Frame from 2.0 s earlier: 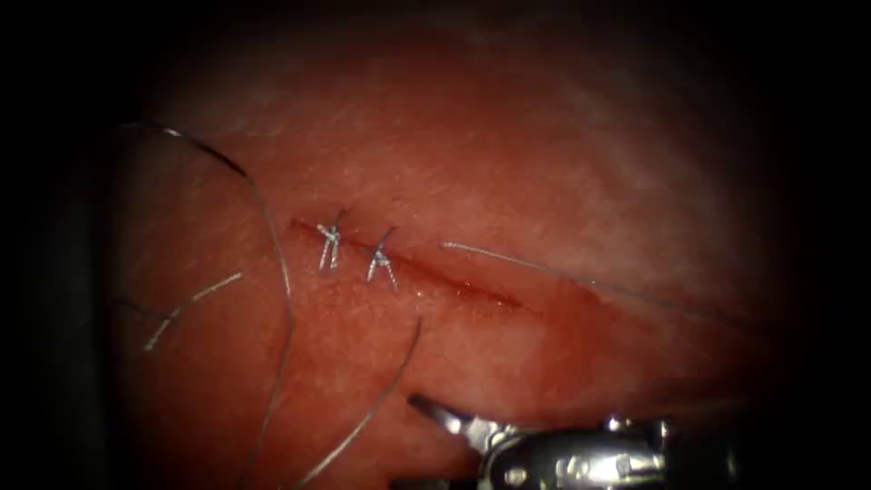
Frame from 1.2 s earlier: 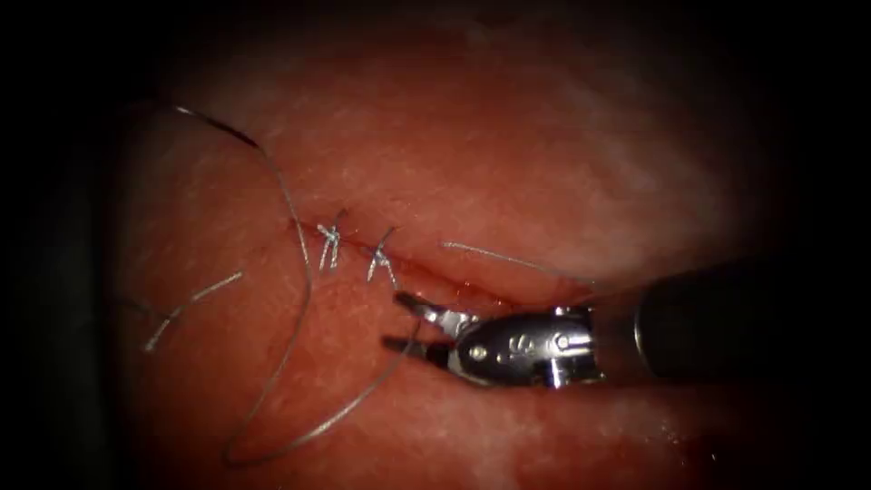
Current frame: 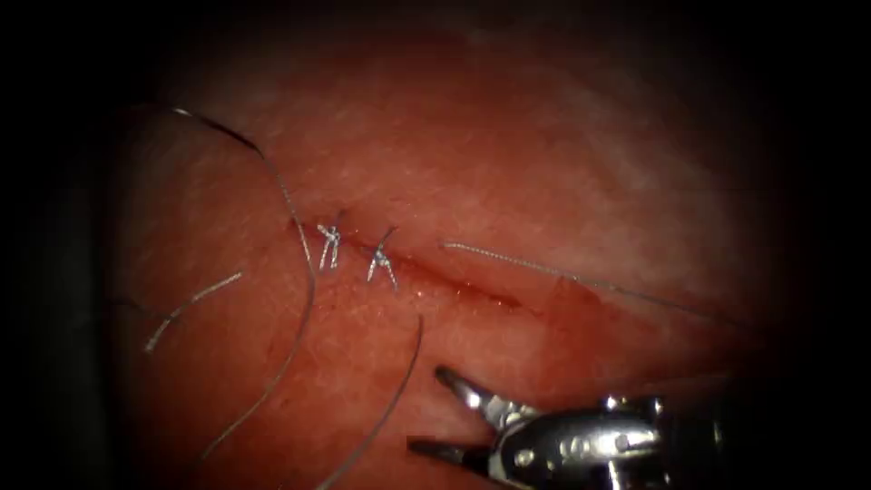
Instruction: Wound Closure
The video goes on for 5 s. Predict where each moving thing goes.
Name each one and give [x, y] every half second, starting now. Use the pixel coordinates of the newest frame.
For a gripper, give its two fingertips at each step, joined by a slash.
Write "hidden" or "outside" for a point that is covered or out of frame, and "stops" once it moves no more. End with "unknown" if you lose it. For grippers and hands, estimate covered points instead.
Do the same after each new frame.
curved suture needle: [204, 118] [205, 118] [205, 118] [205, 120] [205, 120] [205, 120] [205, 120] [205, 120] [215, 120] [228, 123] [227, 126]
grey suture thread: [373, 361] [373, 361] [373, 365] [373, 365] [373, 365] [368, 370] [362, 376] [347, 392] [353, 392] stops
left gripper: [157, 101]/[157, 106] [158, 101]/[158, 106] [158, 101]/[158, 106] [158, 101]/[158, 106] [158, 101]/[158, 106] [158, 101]/[158, 106] [158, 101]/[158, 106] [158, 101]/[158, 106] [167, 99]/[168, 105] [179, 99]/[180, 105] [177, 102]/[178, 108]
right gripper: [437, 372]/[410, 445] [410, 294]/[401, 325] [389, 434]/[386, 444] [381, 467]/[379, 475] [430, 356]/[407, 411] [427, 353]/[411, 394] [408, 385]/[406, 395] outside [518, 352]/[483, 422] [550, 258]/[515, 315] [497, 204]/[468, 250]

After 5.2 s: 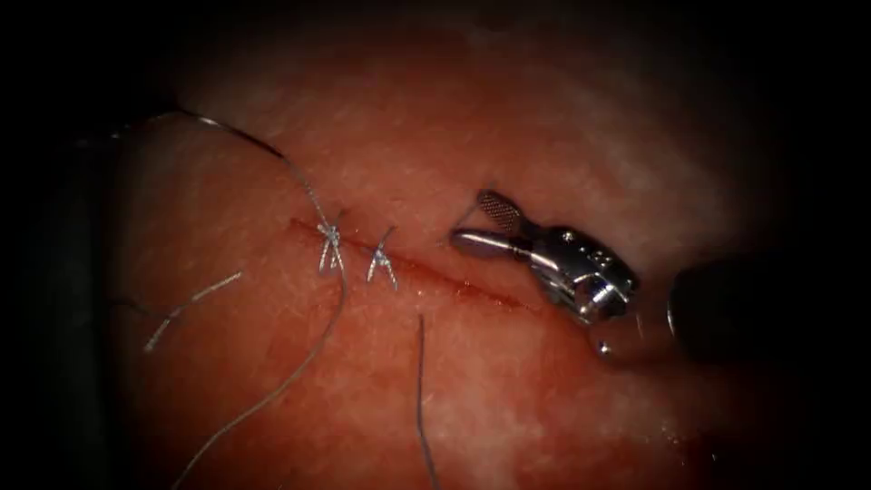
curved suture needle: [227, 127] [226, 128] [241, 121] [277, 112] [294, 103] [296, 100] stops
grey suture thread: [359, 392] [365, 388] [374, 383] [384, 379] [389, 377] [389, 377] [390, 377] [391, 377] [388, 376] [381, 375] [375, 374]
left gripper: [177, 102]/[178, 109] [176, 103]/[177, 110] [191, 94]/[193, 102] [231, 84]/[234, 92] [226, 63]/[260, 131] [221, 102]/[262, 200] [342, 236]/[368, 303] [492, 390]/[502, 415] [540, 444]/[541, 453] [519, 430]/[518, 442] [504, 430]/[502, 442]
right gripper: [479, 195]/[452, 238] [474, 188]/[464, 207] [475, 161]/[453, 195] [523, 168]/[489, 217] [581, 190]/[545, 242] [588, 205]/[553, 257] [590, 210]/[556, 261] [593, 212]/[559, 262] [571, 234]/[542, 293] [530, 270]/[511, 344] [447, 293]/[442, 374]

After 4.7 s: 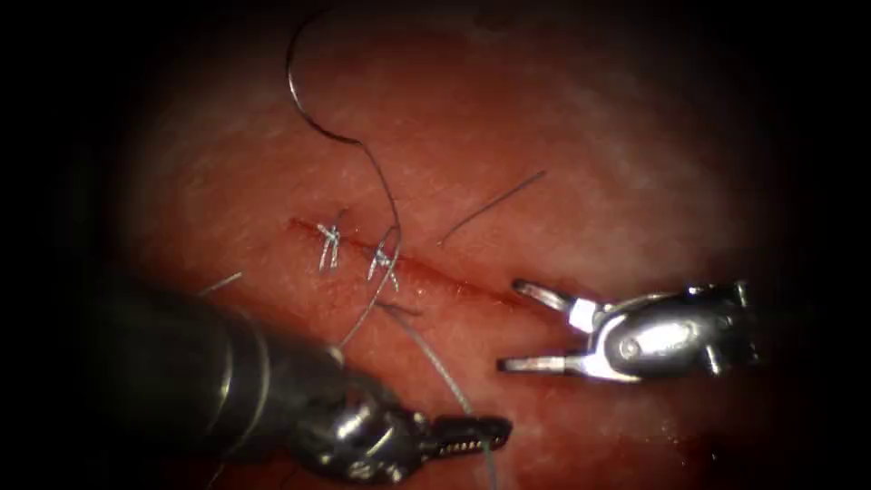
curved suture needle: [299, 95] [299, 93] [299, 91] [302, 91] [301, 91] [302, 90] [301, 90] [302, 90] [320, 84] [333, 82] [337, 84]
grey suture thread: [378, 374] [373, 374] [370, 374] [370, 374] [372, 358] [367, 346] [364, 340] [360, 340] [354, 340] [343, 338] [329, 334]
left gripper: [510, 425]/[509, 437] [499, 433]/[498, 445] [494, 433]/[493, 445] [497, 385]/[452, 482] [492, 390]/[455, 486] [474, 379]/[450, 474] [464, 402]/[449, 488] [463, 413]/[447, 488] [464, 441]/[457, 477] [431, 441]/[430, 456] [373, 416]/[373, 432]
right gripper: [514, 284]/[498, 365] [403, 299]/[404, 380] [391, 354]/[392, 367] [430, 328]/[431, 342] [442, 250]/[442, 262] [424, 215]/[424, 226] [426, 197]/[426, 208] [422, 195]/[422, 206] [420, 195]/[420, 206] [434, 213]/[431, 246] [459, 241]/[451, 311]

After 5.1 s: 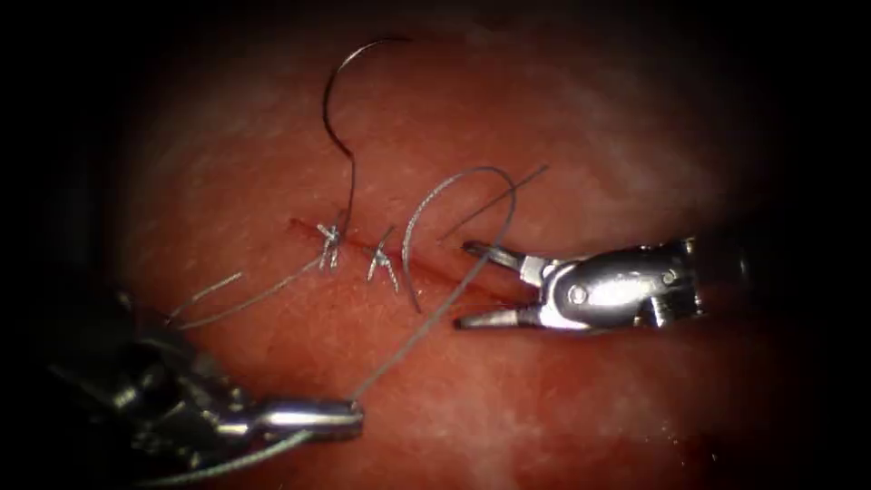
curved suture needle: [338, 84] [348, 85] [350, 89] [348, 89] [340, 86] [332, 83] [331, 82] [333, 84] [332, 84] [324, 83] [317, 82]
grey suture thread: [327, 333] [306, 332] [303, 323] [293, 285] [301, 280] [310, 274] [315, 289] [319, 317] [321, 324] [320, 299] [320, 280]
left gripper: [362, 411]/[362, 427] [317, 424]/[317, 439] [317, 410]/[317, 427] [310, 321]/[308, 340] [325, 300]/[324, 315] [340, 278]/[339, 291] [362, 304]/[361, 317] [388, 361]/[387, 375] [403, 359]/[402, 374] [402, 271]/[400, 285] [397, 210]/[395, 224]
right gripper: [464, 246]/[455, 324] [527, 209]/[519, 268] [402, 139]/[402, 155] [342, 248]/[341, 267] [367, 219]/[361, 267] [392, 191]/[381, 268] [397, 180]/[381, 264] [390, 182]/[368, 258] [375, 208]/[357, 281] [350, 271]/[349, 349] [333, 313]/[346, 395]

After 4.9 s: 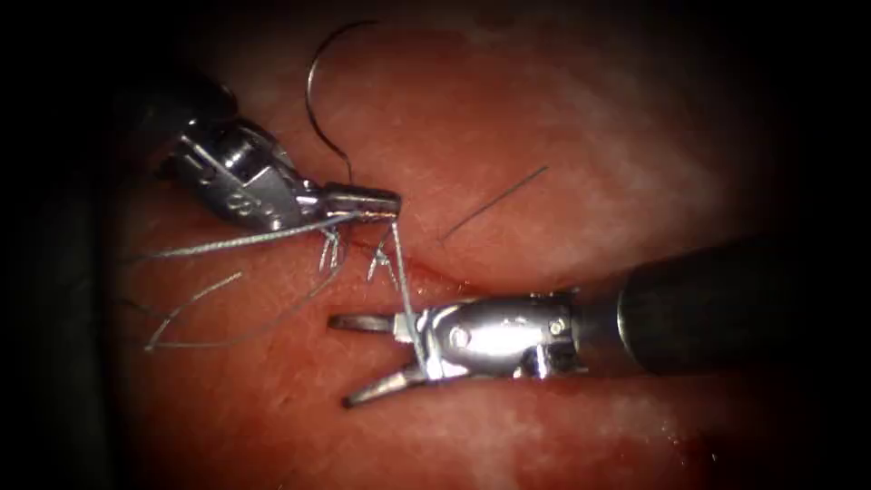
grey suture thread: [320, 279] [320, 286] [325, 297] [328, 304] [329, 303] [325, 297] [326, 292] [327, 288] [325, 278] [315, 226] [298, 177]
left gripper: [400, 200]/[399, 214] [384, 252]/[382, 263] [383, 305]/[382, 317] [417, 321]/[416, 334] [439, 314]/[438, 327] [437, 306]/[435, 320] [429, 296]/[428, 311] [430, 290]/[428, 304] [417, 258]/[416, 272] [411, 86]/[411, 98] [419, 0]/[419, 4]
right gripper: [329, 321]/[343, 403] [347, 282]/[360, 361] [410, 229]/[400, 285] [468, 214]/[445, 252] [495, 211]/[471, 242] [481, 190]/[456, 221] [480, 183]/[450, 215] [484, 178]/[448, 211] [475, 191]/[470, 199] [461, 228]/[456, 236] [441, 265]/[435, 273]

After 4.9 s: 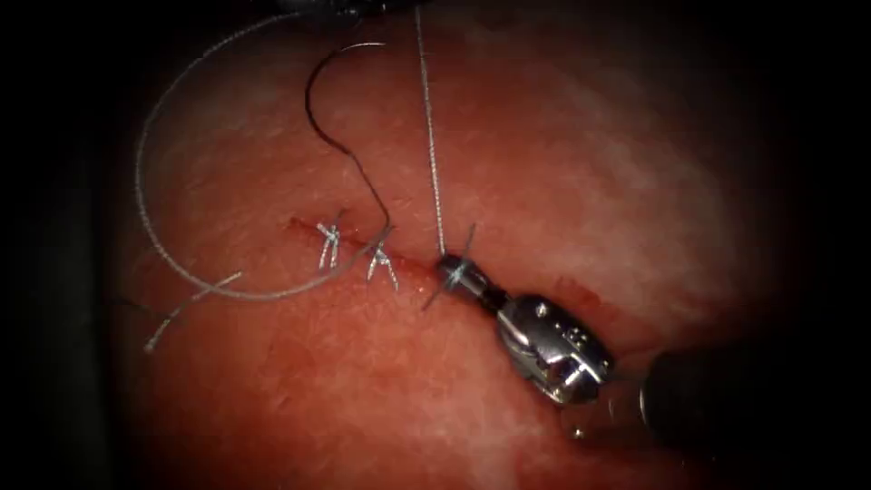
grey suture thread: [297, 180] [303, 165] [308, 154] [310, 150] [303, 161] [303, 208] [328, 287] [326, 297] [318, 288] [313, 276] [302, 265]
left gripper: [419, 0]/[419, 4] outside outside outside outside outside [411, 353]/[410, 369] [400, 318]/[399, 332] [390, 268]/[389, 280] [383, 213]/[382, 225] [372, 178]/[372, 191]
right gripper: [444, 259]/[438, 267] [429, 291]/[423, 300] [412, 316]/[406, 326] [401, 335]/[395, 344] [409, 348]/[392, 378] [417, 323]/[391, 375] [409, 258]/[402, 293] [400, 237]/[398, 258] [396, 250]/[397, 261] [398, 285]/[405, 298] [392, 282]/[404, 305]

